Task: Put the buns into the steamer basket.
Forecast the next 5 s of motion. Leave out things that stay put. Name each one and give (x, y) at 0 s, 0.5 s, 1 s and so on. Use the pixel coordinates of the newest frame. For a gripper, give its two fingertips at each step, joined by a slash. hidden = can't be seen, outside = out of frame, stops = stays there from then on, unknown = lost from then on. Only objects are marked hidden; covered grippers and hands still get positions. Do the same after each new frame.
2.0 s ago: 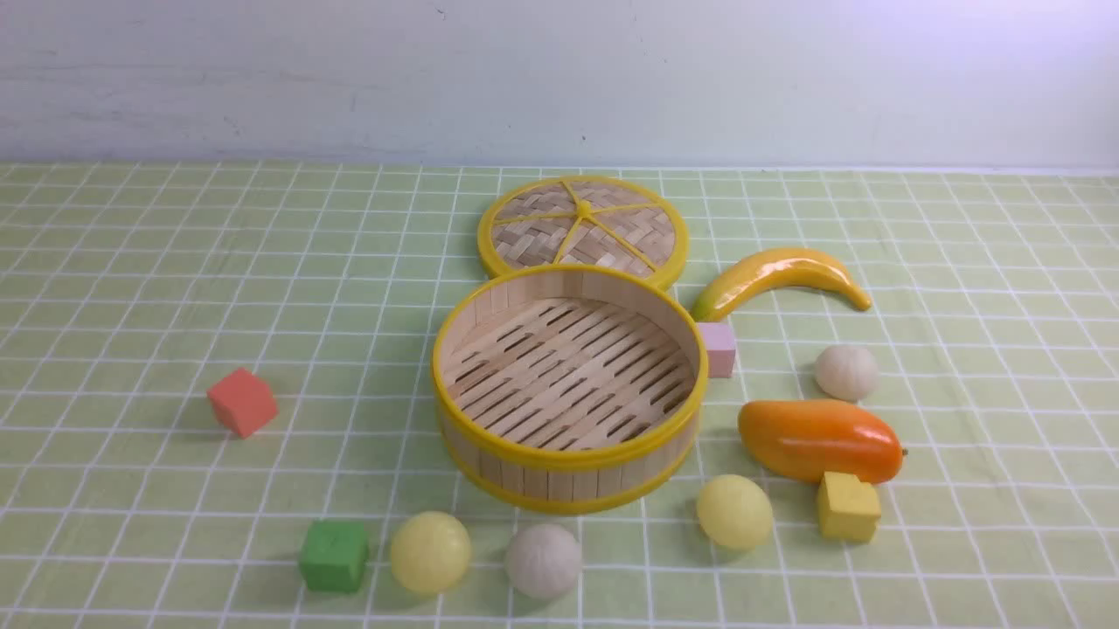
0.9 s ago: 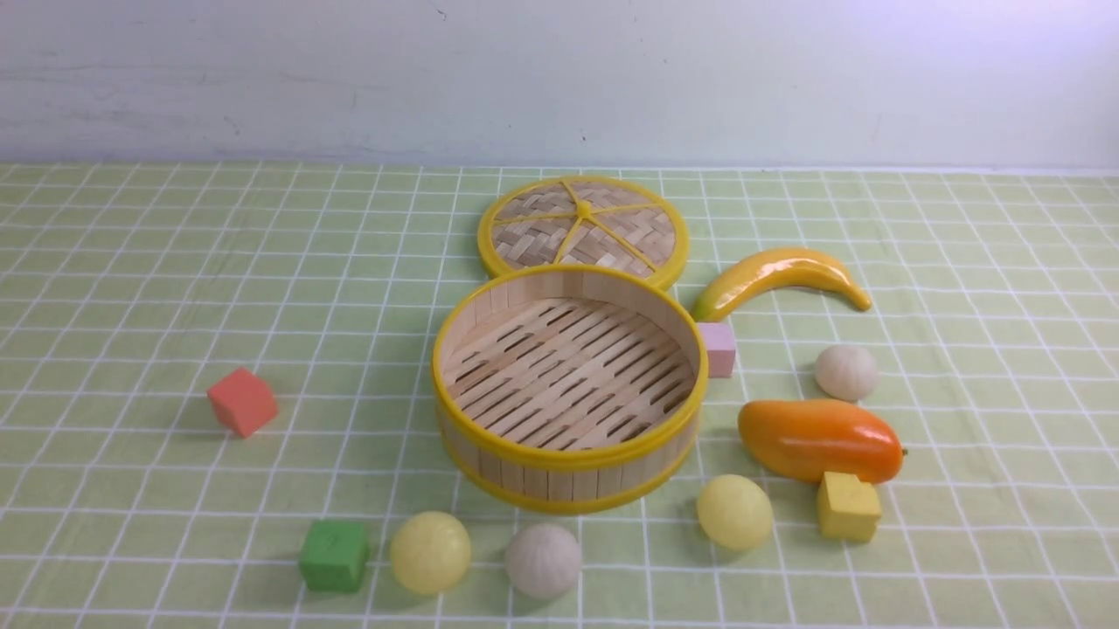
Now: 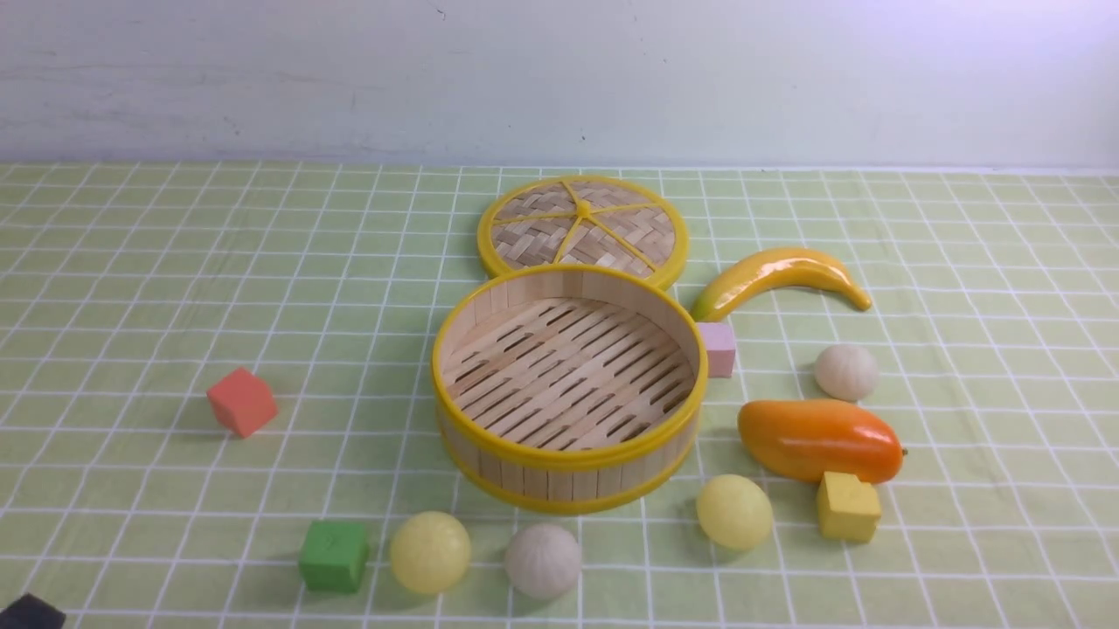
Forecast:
yellow bun: (430, 552) (430, 552) (430, 552) (430, 552) (430, 552) (430, 552) (453, 502) (492, 419) (516, 377) hidden hidden
robot's left gripper: outside/(42, 622) (1, 581)/(2, 580) (134, 564)/(134, 564) (328, 533)/(328, 533) (410, 541)/(410, 541) (428, 522)/(462, 534) (426, 527)/(460, 543) (467, 470)/(467, 470) (520, 372)/(529, 375) (489, 340)/(547, 357) (545, 540)/(576, 559)

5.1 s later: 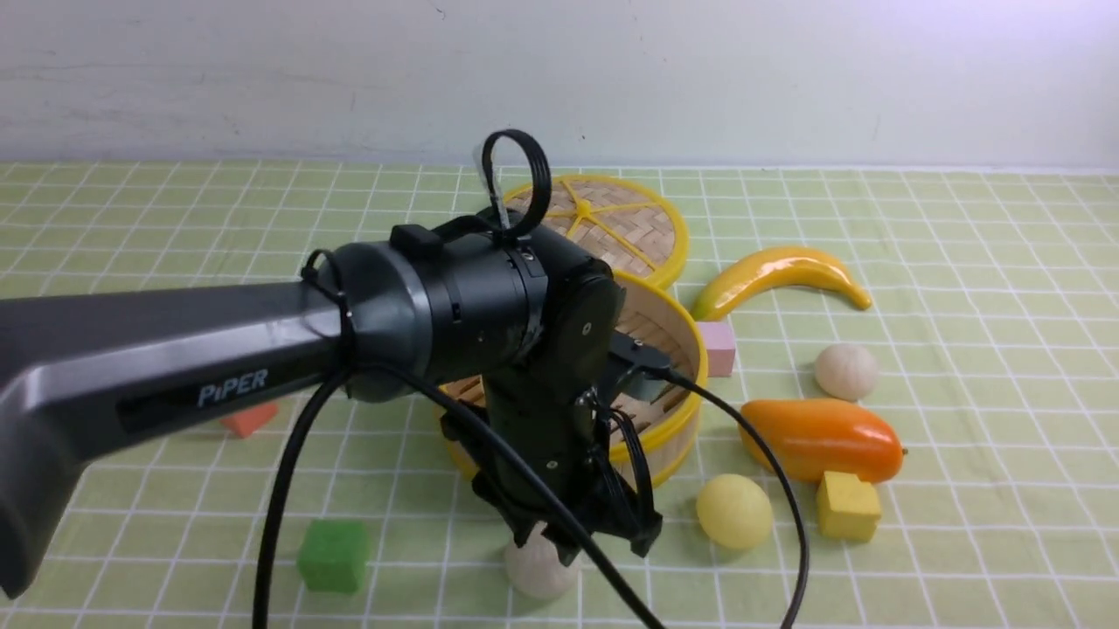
white bun: (544, 561) (544, 568) (563, 488) (580, 421) (587, 410) stops
robot's left gripper: (536, 527)/(574, 551) (534, 528)/(573, 553) (545, 534)/(546, 535) (578, 359)/(580, 360) (565, 383)/(614, 401) (477, 247)/(477, 247) (206, 544)/(206, 544) outside outside stops
robot's right gripper: outside outside outside outside outside outside outside outside (1026, 510)/(1028, 510) (757, 506)/(778, 499) (713, 484)/(748, 475)

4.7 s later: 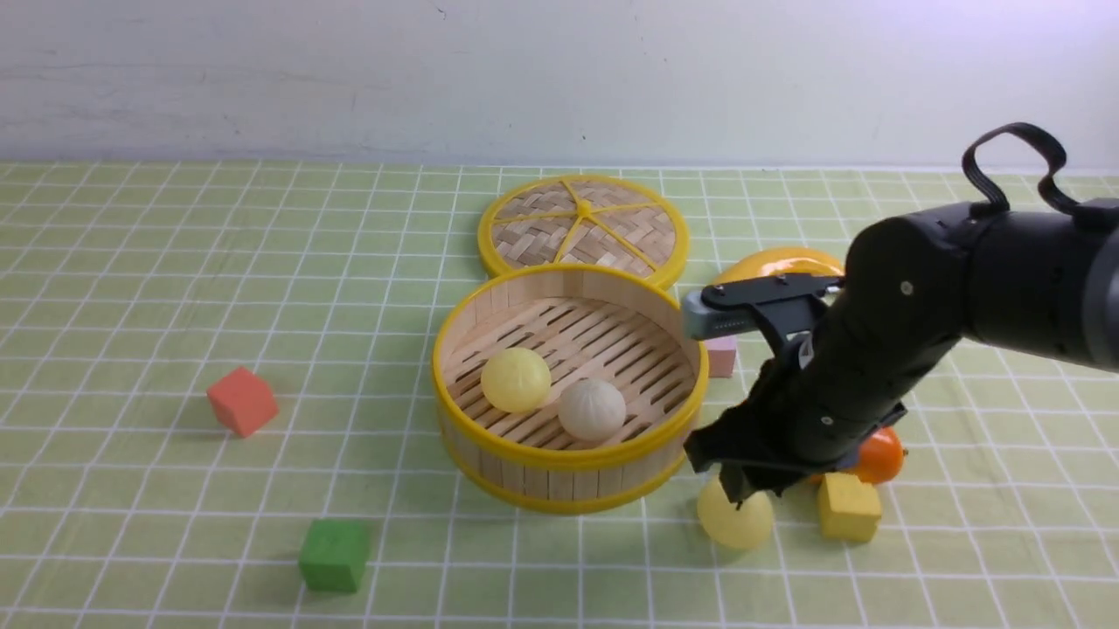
yellow bun: (734, 512) (739, 518) (700, 415) (656, 360) (645, 370) stops
white bun: hidden hidden (846, 372) (846, 372) (846, 372) (846, 372) (820, 350) (755, 296) (623, 294) (571, 316) (568, 321)
robot's right gripper: (727, 489)/(763, 479) (721, 492)/(743, 486) (725, 375)/(725, 375) (645, 351)/(651, 349) (639, 296)/(695, 281) (832, 321)/(877, 323) (821, 349)/(858, 351) (834, 319)/(836, 319) (600, 264)/(604, 264) (554, 305)/(598, 291) (752, 313)/(799, 301)

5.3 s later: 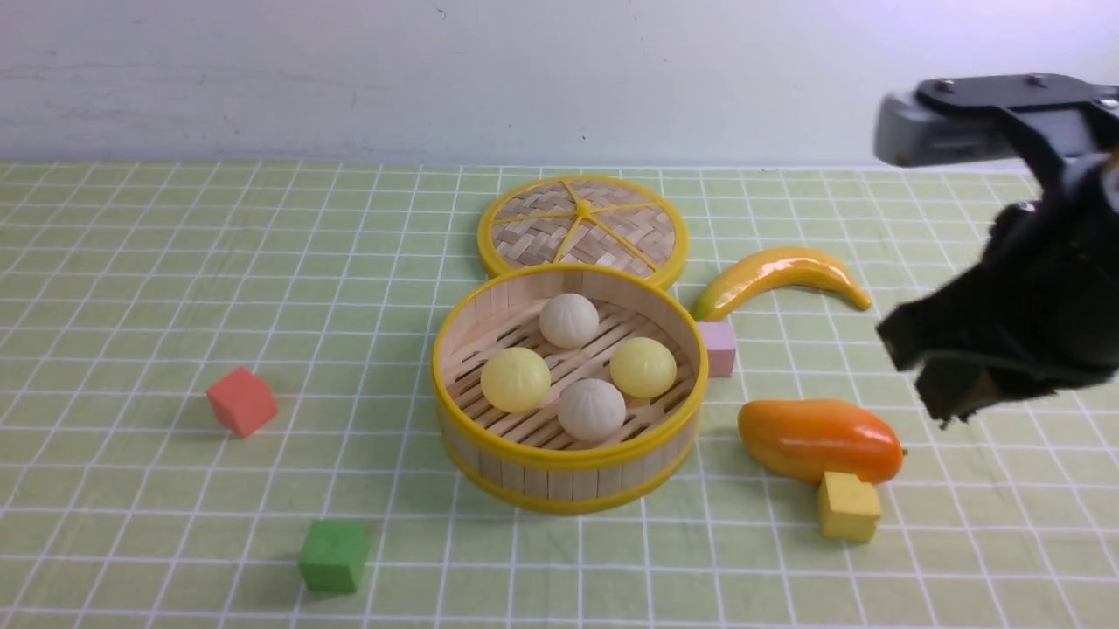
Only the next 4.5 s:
robot's left gripper: outside outside outside outside outside outside (1, 576)/(1, 576) outside stops
robot's right gripper: (922, 392)/(936, 389) (1103, 343)/(1106, 343) outside outside outside stops

